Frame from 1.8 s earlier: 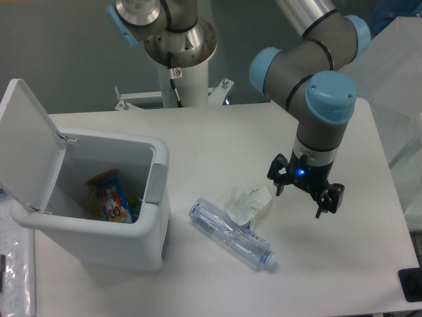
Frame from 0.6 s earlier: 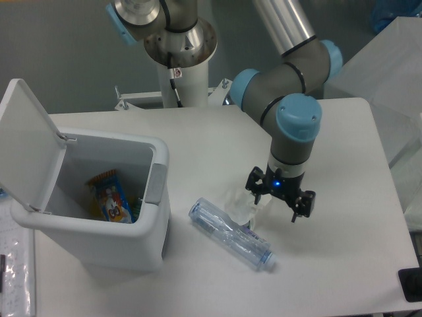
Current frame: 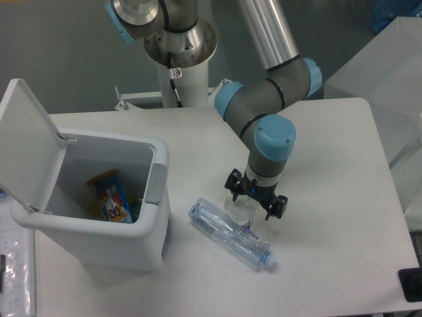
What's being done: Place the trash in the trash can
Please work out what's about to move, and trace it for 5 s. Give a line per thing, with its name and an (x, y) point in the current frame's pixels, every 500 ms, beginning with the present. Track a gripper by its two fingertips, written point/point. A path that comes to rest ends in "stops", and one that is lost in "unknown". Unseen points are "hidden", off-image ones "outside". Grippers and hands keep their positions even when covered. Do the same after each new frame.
crumpled white wrapper: (248, 205) (246, 208) (248, 210) (254, 208) (254, 210) (223, 212) (137, 181) (107, 201) (91, 220) stops
gripper: (267, 216)/(237, 198) (260, 215)/(241, 203) (263, 215)/(252, 209) (271, 205)/(260, 199) (278, 211)/(265, 204) (244, 217)/(227, 210) (165, 187)/(144, 175) (124, 168)/(76, 134) (180, 205)/(132, 177) (274, 231)/(230, 218) (275, 246)/(236, 248)

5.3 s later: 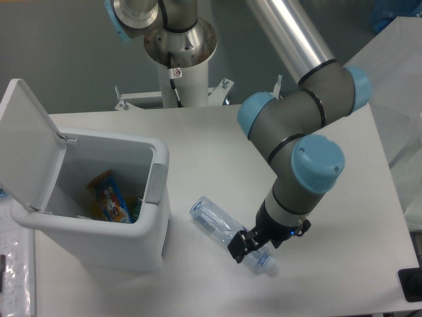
clear plastic bottle: (231, 234) (231, 234) (231, 234) (231, 234) (235, 238) (245, 251) (254, 265) (259, 278) (227, 256) (168, 217) (107, 182)
gripper: (272, 245)/(238, 259) (284, 245)/(254, 267) (268, 241)/(241, 262) (260, 238)/(233, 260) (255, 241)/(236, 258) (256, 248)/(241, 261) (278, 268)/(259, 282) (294, 303)/(267, 310) (259, 278)/(219, 270) (158, 210)/(116, 190) (85, 177)/(56, 159)

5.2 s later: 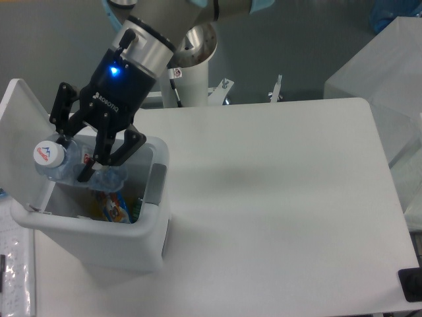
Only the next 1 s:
clear plastic bottle: (79, 166) (105, 206) (101, 207)
gripper: (83, 179)/(57, 159) (102, 181)/(61, 148) (227, 183)/(176, 162)

